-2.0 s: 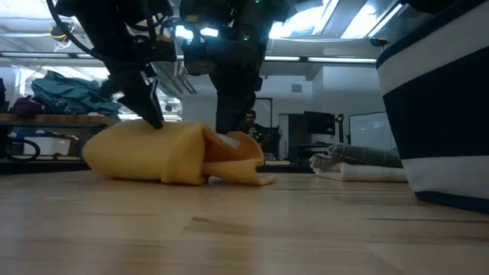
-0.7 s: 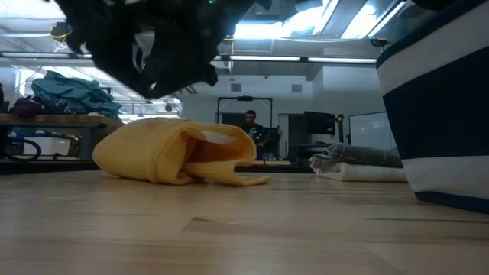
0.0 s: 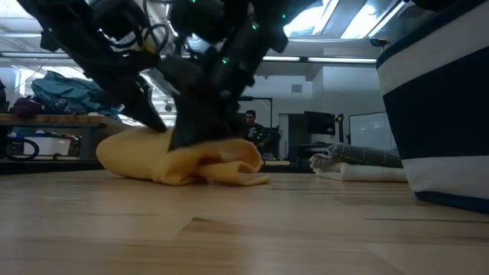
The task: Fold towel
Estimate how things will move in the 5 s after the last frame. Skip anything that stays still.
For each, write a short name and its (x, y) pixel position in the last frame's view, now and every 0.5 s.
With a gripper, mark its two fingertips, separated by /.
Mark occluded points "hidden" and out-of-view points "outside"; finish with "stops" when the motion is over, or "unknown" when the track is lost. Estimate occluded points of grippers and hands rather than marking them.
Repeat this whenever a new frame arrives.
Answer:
yellow towel: (179, 157) (182, 165) (185, 162) (187, 160) (189, 160) (201, 161) (206, 161) (206, 161) (209, 161) stops
robot's left gripper: (166, 129)/(166, 130) (146, 169)/(146, 169) (134, 183)/(133, 183) (134, 183)/(134, 183) (134, 184)/(134, 182) (155, 168)/(156, 164) (157, 166)/(158, 162) (156, 167)/(157, 163) (177, 146)/(180, 140) (170, 115)/(169, 99) (98, 136)/(90, 113)
robot's right gripper: (170, 154)/(183, 159) (191, 180)/(205, 187) (227, 187)/(231, 189) (218, 109)/(223, 114) (212, 42)/(221, 53) outside/(270, 5) (308, 35)/(303, 39) (287, 36)/(291, 49) (274, 101)/(284, 119) (264, 118)/(276, 135) (240, 129)/(254, 144)

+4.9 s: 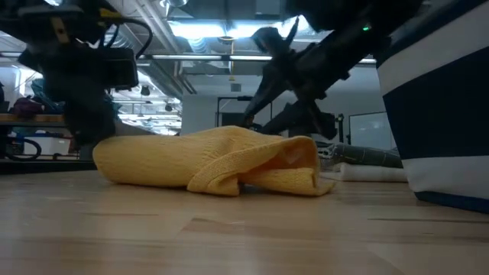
yellow towel: (211, 161) (212, 161) (212, 161) (215, 161) (227, 161) (222, 161) (206, 155) (206, 147) (225, 132) (273, 117) (330, 93)
robot's left gripper: (109, 137)/(103, 115) (93, 150)/(91, 130) (95, 155)/(107, 136) (99, 163)/(119, 140) (147, 179)/(165, 158) (172, 174)/(184, 158) (203, 135)/(203, 134) (223, 114)/(223, 114) (244, 93)/(244, 93) (278, 73)/(278, 72) (337, 43)/(337, 42)
robot's right gripper: (245, 120)/(259, 137) (235, 138)/(249, 152) (236, 137)/(251, 153) (236, 137)/(251, 153) (236, 152)/(251, 167) (218, 150)/(233, 167) (201, 131)/(214, 150) (202, 132)/(216, 148) (217, 109)/(230, 123) (259, 93)/(274, 104) (321, 72)/(337, 81)

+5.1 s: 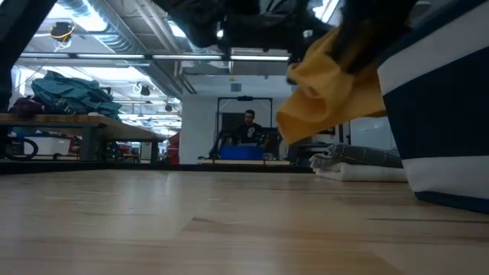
yellow towel: (342, 88) (371, 105) (374, 128) (372, 135) (371, 139) stops
robot's left gripper: (348, 31)/(348, 31) (387, 37)/(387, 37) (381, 75)/(381, 74) (359, 99)/(359, 99) (359, 100)/(359, 100) (361, 105)/(361, 105) (363, 109)/(363, 109) (355, 112)/(355, 112) (350, 119)/(350, 119) (360, 117)/(360, 117) (362, 114)/(362, 114)
robot's right gripper: (329, 65)/(345, 75) (380, 73)/(397, 78) (391, 114)/(392, 114) (387, 133)/(393, 135) (379, 137)/(386, 139) (377, 134)/(384, 136) (390, 145)/(402, 147) (384, 140)/(413, 144) (381, 76)/(403, 76) (410, 96)/(431, 91) (420, 125)/(444, 125)

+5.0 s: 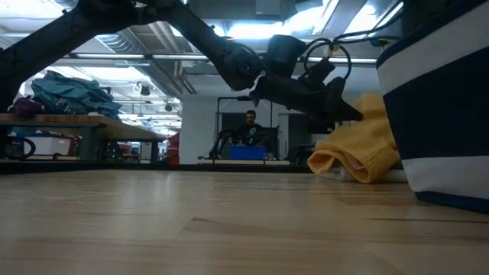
robot's left gripper: (362, 114)/(362, 114) (359, 95)/(359, 95) (357, 109)/(357, 109) (359, 110)/(359, 110) (376, 105)/(376, 105) (366, 108)/(366, 108) (360, 106)/(360, 106) (355, 106)/(355, 106) (351, 110)/(351, 110) (352, 119)/(352, 119) (347, 131)/(347, 131)
robot's right gripper: (420, 125)/(444, 125) (425, 133)/(451, 134) (419, 128)/(444, 130) (371, 76)/(391, 82) (345, 94)/(362, 97) (389, 122)/(408, 120) (413, 146)/(434, 141) (415, 138)/(436, 133) (395, 108)/(416, 113) (363, 103)/(379, 113) (338, 82)/(350, 96)

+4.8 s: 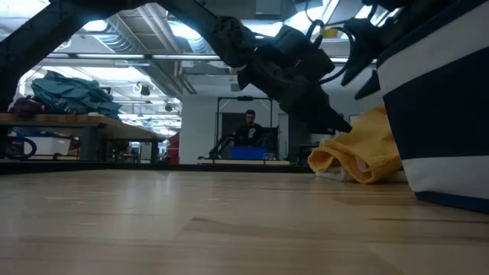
robot's left gripper: (350, 125)/(350, 125) (351, 126)/(351, 126) (349, 128)/(349, 128) (350, 153)/(351, 153) (336, 151)/(336, 152) (331, 132)/(331, 132) (347, 121)/(347, 121) (360, 150)/(360, 150) (330, 171)/(331, 172) (334, 133)/(334, 133) (346, 97)/(346, 97)
robot's right gripper: (343, 89)/(357, 102) (338, 82)/(351, 96) (368, 111)/(369, 111) (412, 120)/(413, 120) (426, 152)/(426, 152) (403, 119)/(404, 119) (395, 116)/(396, 116) (411, 136)/(412, 136) (463, 128)/(463, 128) (440, 113)/(440, 113) (431, 105)/(431, 105)

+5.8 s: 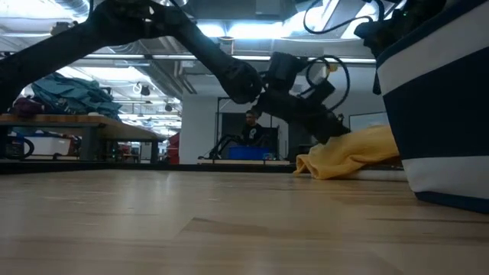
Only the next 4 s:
robot's left gripper: (349, 128)/(349, 128) (355, 153)/(355, 153) (358, 141)/(358, 141) (353, 124)/(353, 124) (345, 112)/(346, 112) (322, 101)/(322, 101) (280, 127)/(280, 127) (291, 121)/(290, 121) (291, 121)/(291, 121)
robot's right gripper: (376, 95)/(376, 95) (372, 92)/(372, 92) (369, 90)/(369, 90) (369, 93)/(370, 93) (377, 99)/(377, 99) (388, 119)/(388, 119) (386, 146)/(387, 146) (401, 147)/(402, 147) (397, 143)/(398, 143)

